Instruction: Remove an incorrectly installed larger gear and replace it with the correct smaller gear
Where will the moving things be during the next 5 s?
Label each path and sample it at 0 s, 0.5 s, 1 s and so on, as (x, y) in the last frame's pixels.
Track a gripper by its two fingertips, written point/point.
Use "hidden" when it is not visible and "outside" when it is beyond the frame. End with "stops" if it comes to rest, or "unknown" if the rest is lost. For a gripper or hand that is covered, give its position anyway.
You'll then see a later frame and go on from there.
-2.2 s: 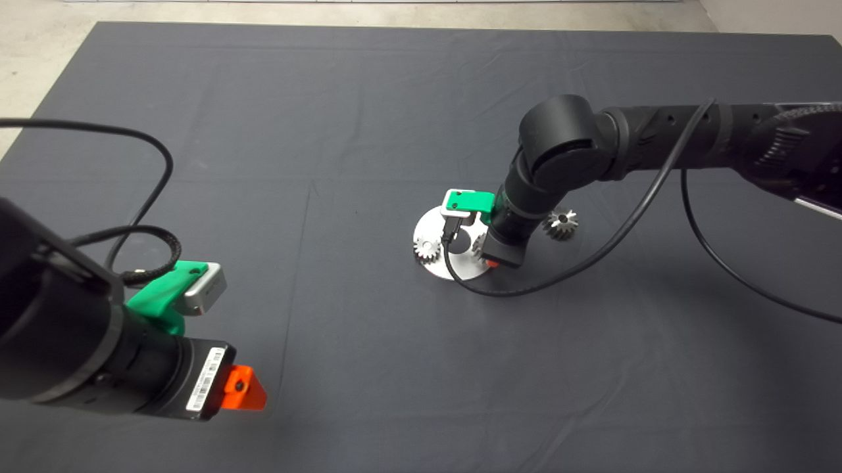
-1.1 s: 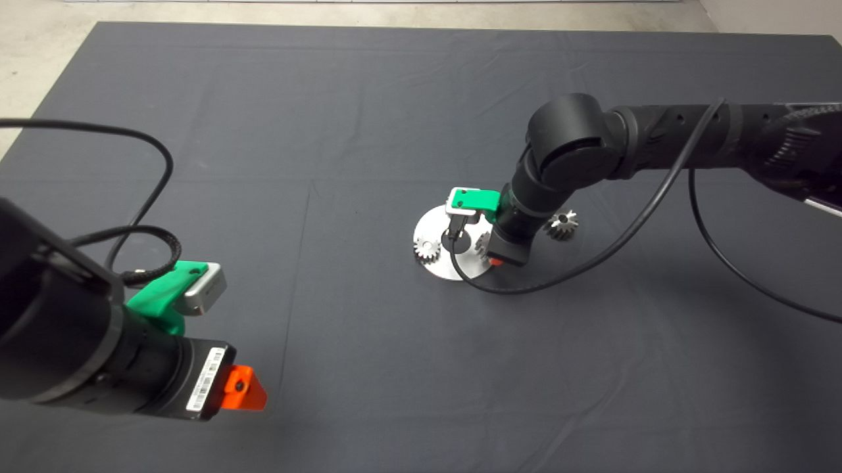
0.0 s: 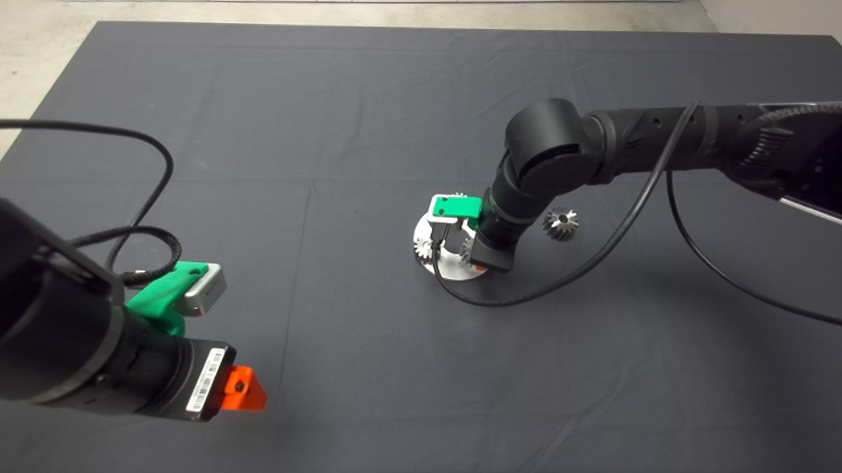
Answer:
small silver gear: (476, 251) (476, 252) (480, 246) (481, 240) (487, 238) (491, 237) (491, 238) (491, 241) stops
robot's right gripper: (480, 263)/(484, 243) (481, 264)/(485, 245) (483, 257)/(488, 237) (483, 251)/(488, 231) (492, 249)/(497, 229) (495, 248)/(500, 229) (495, 249)/(500, 230) (495, 252)/(500, 233) (494, 256)/(499, 237) stops

